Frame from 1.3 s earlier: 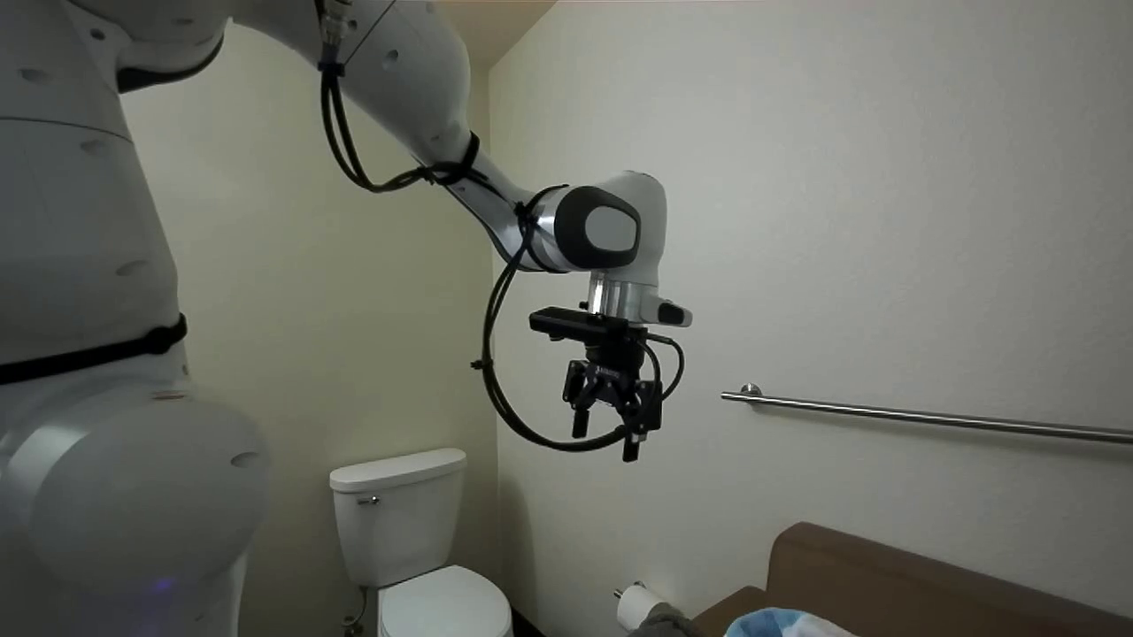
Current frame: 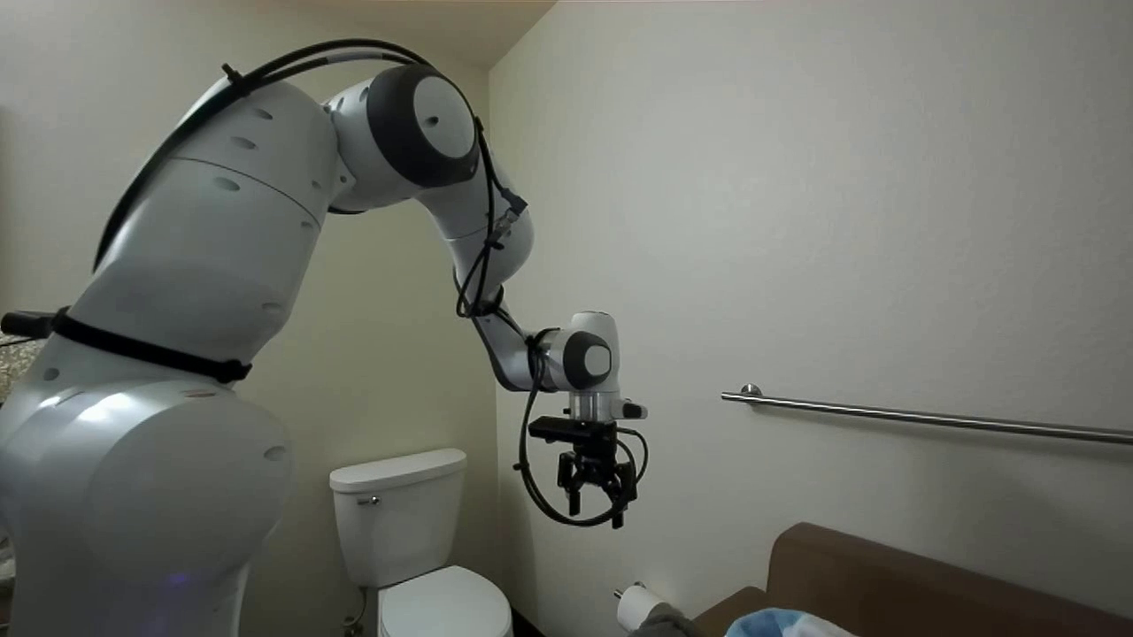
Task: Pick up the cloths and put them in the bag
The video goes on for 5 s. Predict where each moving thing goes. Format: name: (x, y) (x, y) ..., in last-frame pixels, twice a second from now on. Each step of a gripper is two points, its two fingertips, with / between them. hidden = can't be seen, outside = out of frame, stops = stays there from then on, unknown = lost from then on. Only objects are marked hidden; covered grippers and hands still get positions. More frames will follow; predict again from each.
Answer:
dark gray cloth: (667, 625) (667, 625) (668, 626) (669, 628) (673, 606) (683, 550) (747, 519) (830, 558) (836, 605) hidden hidden
gripper: (616, 527)/(576, 516) (638, 635)/(599, 610) outside outside outside/(615, 635) (640, 535)/(633, 532) (729, 450)/(723, 448) (842, 500)/(833, 498) outside/(829, 635) outside (849, 579)/(805, 558)

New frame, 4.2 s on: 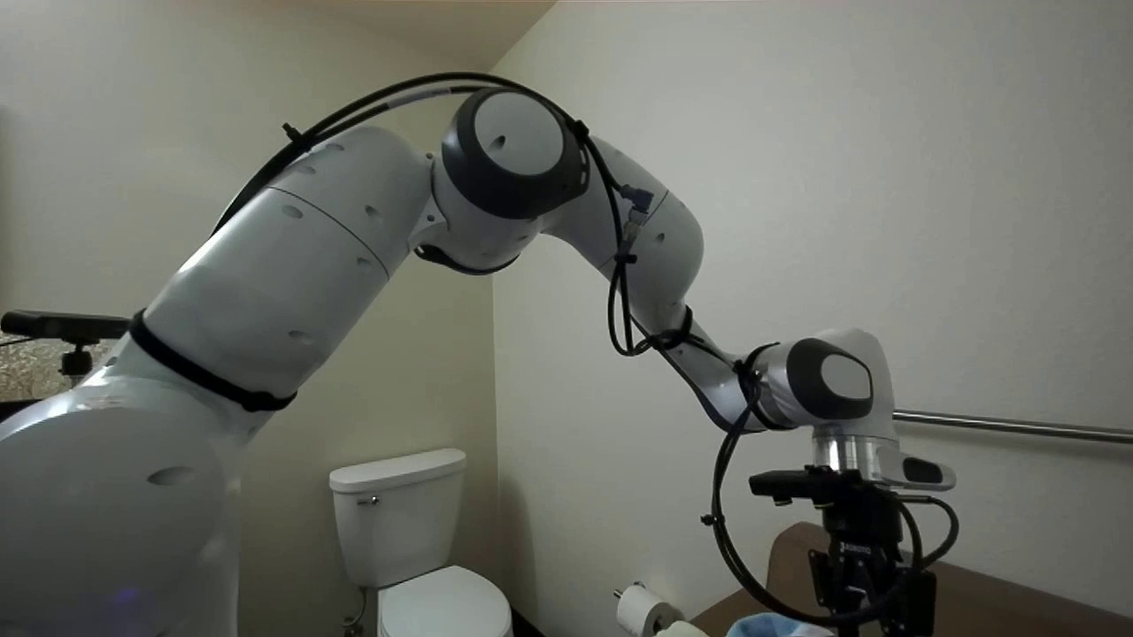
pale green cloth: (682, 630) (682, 630) (682, 630) (682, 630) (682, 630) (682, 630) (682, 630) (675, 627) (661, 622) (649, 613) (660, 580)
gripper: outside outside (779, 542)/(743, 528) (638, 602)/(606, 585) outside outside outside outside outside (621, 578)/(618, 576) (640, 514)/(637, 512)

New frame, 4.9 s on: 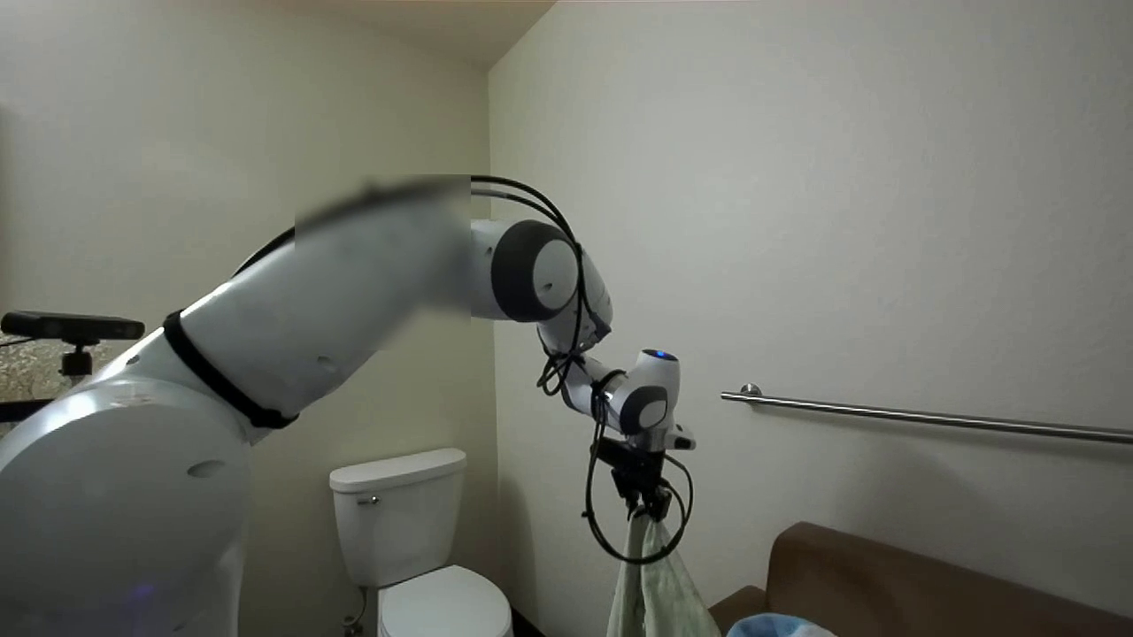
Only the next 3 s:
pale green cloth: (655, 587) (696, 532) (775, 472) (829, 515) (883, 558) (848, 611) (816, 632)
gripper: (636, 525)/(632, 522) (683, 436)/(680, 435) (760, 354)/(757, 354) (839, 330)/(837, 331) (882, 367)/(881, 369) (862, 436)/(853, 453) (793, 546)/(767, 559)

